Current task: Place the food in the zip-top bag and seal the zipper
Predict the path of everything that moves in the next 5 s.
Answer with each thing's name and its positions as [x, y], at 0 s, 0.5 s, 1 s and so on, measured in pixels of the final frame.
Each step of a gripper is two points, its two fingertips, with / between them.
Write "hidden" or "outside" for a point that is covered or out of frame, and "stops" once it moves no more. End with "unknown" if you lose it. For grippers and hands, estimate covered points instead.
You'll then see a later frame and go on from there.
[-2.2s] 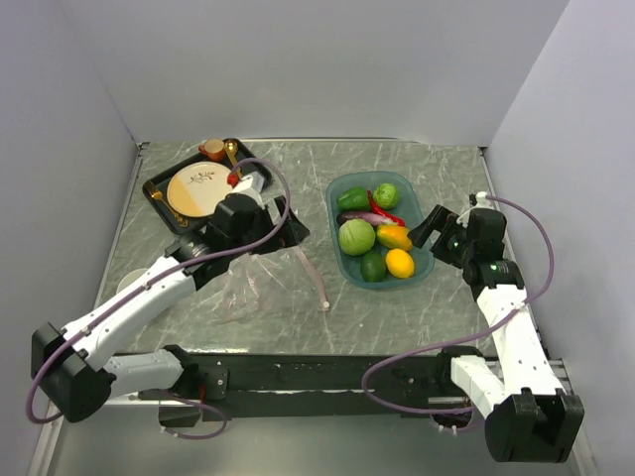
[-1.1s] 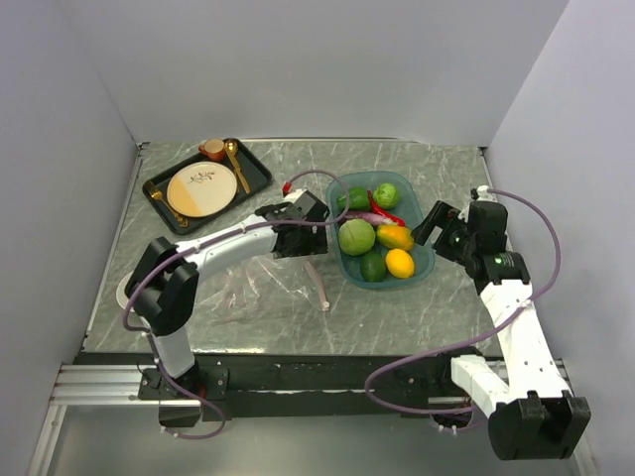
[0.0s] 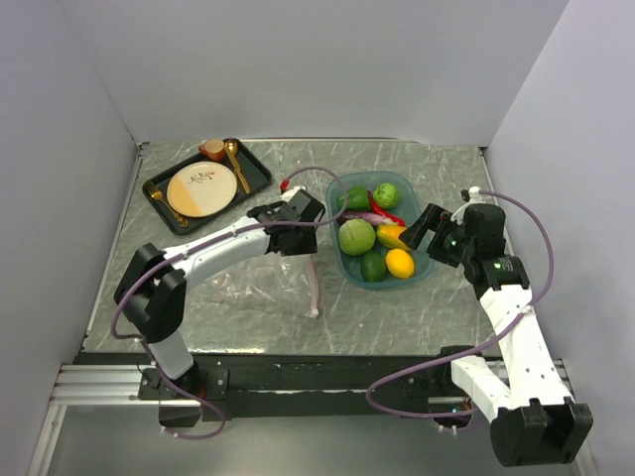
clear zip-top bag: [261, 271] [260, 272] [261, 272] [268, 265] [271, 258] [272, 256] [273, 256] [273, 258] [272, 260] [273, 259] [280, 248]
robot's left gripper: [297, 251]/[311, 250] [302, 263]/[320, 262] [307, 265]/[309, 265] [307, 251]/[307, 251] [299, 249]/[299, 249] [298, 246]/[298, 246] [297, 246]/[297, 246] [296, 248]/[296, 248] [295, 254]/[295, 254] [293, 256]/[293, 256] [288, 260]/[292, 259]
robot's right gripper: [401, 236]/[427, 248] [398, 238]/[425, 250] [398, 238]/[425, 250] [387, 240]/[413, 250] [348, 240]/[375, 244] [339, 239]/[366, 242] [328, 244]/[354, 244] [312, 252]/[338, 249] [305, 243]/[319, 242] [304, 242]/[304, 242] [319, 227]/[319, 227]

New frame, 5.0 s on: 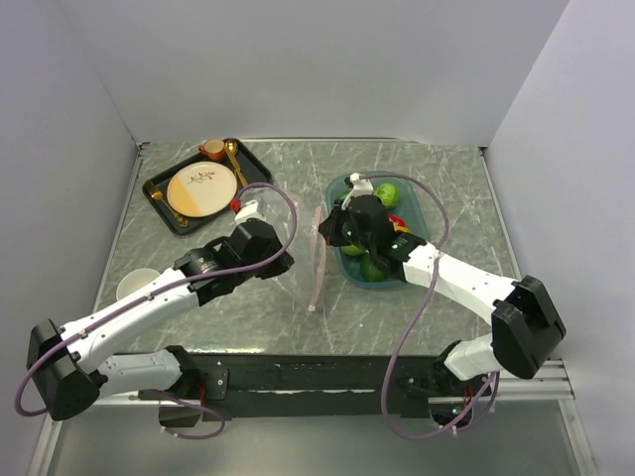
clear zip-top bag: [280, 248] [277, 245] [274, 246] [276, 248] [274, 254] [273, 256] [273, 253] [267, 246] [265, 245] [267, 255] [268, 258]
robot's left gripper: [288, 260]/[292, 259] [289, 263]/[313, 257] [289, 264]/[304, 261] [287, 256]/[287, 256] [280, 260]/[280, 260] [286, 257]/[286, 257] [289, 254]/[289, 254] [281, 255]/[281, 255] [273, 256]/[273, 256] [281, 250]/[281, 250] [286, 253]/[286, 253]
robot's right gripper: [319, 227]/[319, 227] [310, 226]/[310, 226] [308, 229]/[308, 229] [305, 223]/[305, 223] [304, 224]/[309, 223] [302, 247]/[317, 248] [294, 251]/[301, 253] [307, 242]/[307, 242] [306, 244]/[308, 244] [318, 234]/[339, 235] [355, 241]/[385, 247]

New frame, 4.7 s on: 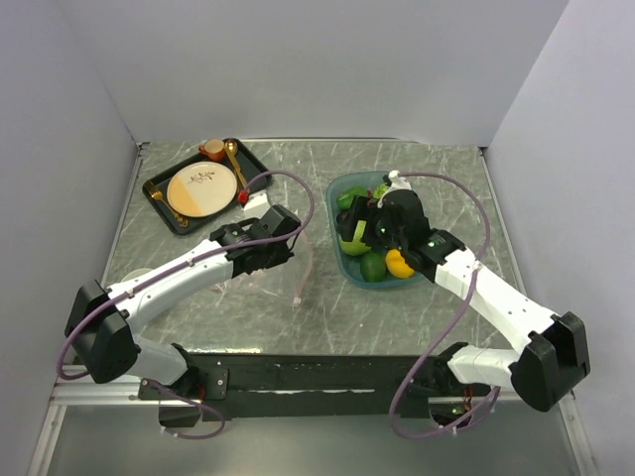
pale green cabbage: [356, 237] [356, 237] [353, 238] [350, 238] [355, 218] [331, 258] [317, 257] stops
robot's left gripper: [281, 253]/[281, 253] [288, 255]/[288, 255] [290, 256]/[290, 256] [289, 256]/[289, 256] [289, 255]/[289, 255] [290, 255]/[290, 255] [293, 250]/[293, 250] stops
robot's right gripper: [339, 227]/[369, 232] [356, 239]/[386, 246] [348, 228]/[374, 239] [347, 230]/[363, 238] [355, 211]/[372, 216] [331, 250]/[348, 251] [314, 250]/[332, 251] [310, 244]/[327, 247] [307, 242]/[328, 242] [307, 244]/[328, 243] [305, 248]/[331, 244]

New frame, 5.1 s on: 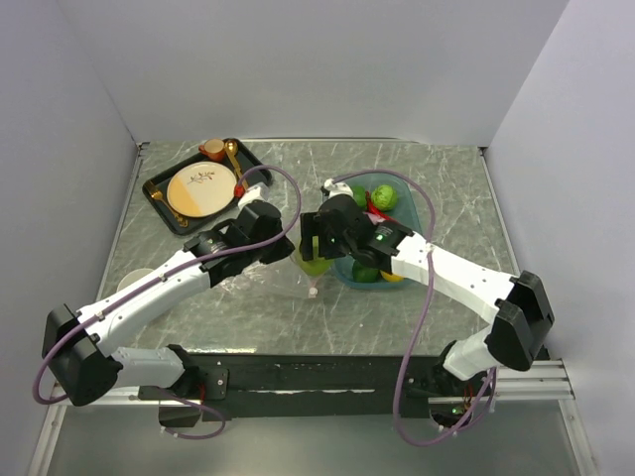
clear zip-top bag: [271, 253] [255, 250] [258, 265] [257, 274] [257, 274] [255, 272] [245, 260] [258, 264] [259, 264] [260, 262] [263, 260]
pale green cabbage: [314, 256] [303, 273] [304, 275] [302, 280] [297, 281] [283, 281] [270, 279] [268, 281] [262, 279] [254, 277] [253, 275]
robot's left gripper: [292, 246]/[292, 246] [292, 247]/[292, 247] [287, 262]/[287, 262] [285, 270]/[285, 270] [285, 271]/[285, 271] [284, 270]/[284, 270] [283, 266]/[283, 266] [280, 265]/[280, 265] [279, 257]/[279, 257] [277, 254]/[277, 254] [271, 252]/[271, 252]
robot's right gripper: [301, 249]/[332, 244] [298, 254]/[321, 250] [331, 279]/[335, 279] [328, 285]/[328, 285] [320, 281]/[321, 281] [298, 280]/[300, 280] [279, 293]/[283, 292] [283, 280]/[296, 278] [299, 284]/[315, 285] [300, 282]/[314, 285] [306, 267]/[306, 267]

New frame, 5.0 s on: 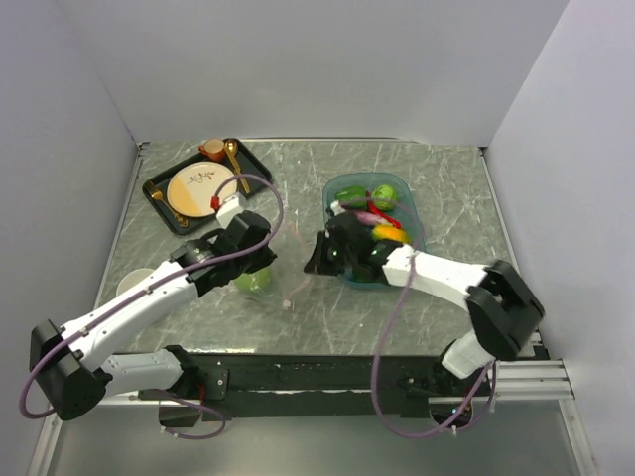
clear zip-top bag: [263, 261] [255, 243] [254, 255] [263, 265] [272, 264] stops
pale green cabbage: [253, 275] [241, 270] [240, 282] [248, 275] stops
dark green avocado: [365, 268] [365, 268] [365, 268] [365, 268] [365, 268] [365, 268] [367, 268] [347, 260] [326, 252] [307, 252] [275, 277]
robot's left gripper: [271, 252]/[271, 252] [232, 198]/[232, 198] [235, 218]/[235, 218] [268, 233]/[268, 233] [284, 237]/[284, 237] [287, 242]/[287, 242] [288, 248]/[288, 248] [288, 248]/[288, 248] [292, 248]/[292, 248] [289, 243]/[289, 243] [287, 241]/[287, 241]
robot's right gripper: [306, 268]/[306, 268] [293, 196]/[293, 196] [289, 230]/[289, 230] [324, 241]/[347, 243] [362, 239]/[390, 245] [355, 259]/[381, 264] [357, 263]/[379, 268] [350, 242]/[371, 245] [315, 252]/[335, 250] [298, 243]/[325, 239] [343, 229]/[376, 232]

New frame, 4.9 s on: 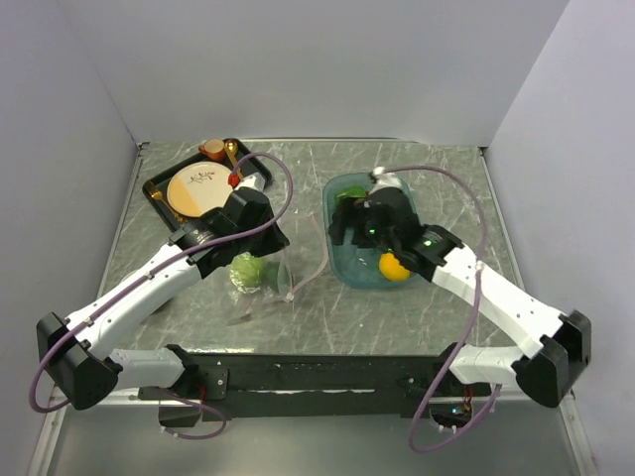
yellow lemon: [394, 266] [394, 266] [393, 264] [384, 253] [362, 234] [332, 232] [314, 235] [302, 243] [296, 258] [294, 266] [294, 266]
robot's right gripper: [331, 230]/[363, 231] [372, 262]/[405, 266] [377, 267]/[409, 269] [373, 263]/[398, 264] [355, 231]/[378, 234] [306, 249]/[328, 247] [294, 245]/[317, 243] [293, 242]/[321, 239] [329, 221]/[362, 223] [370, 242]/[403, 246] [375, 230]/[407, 230]

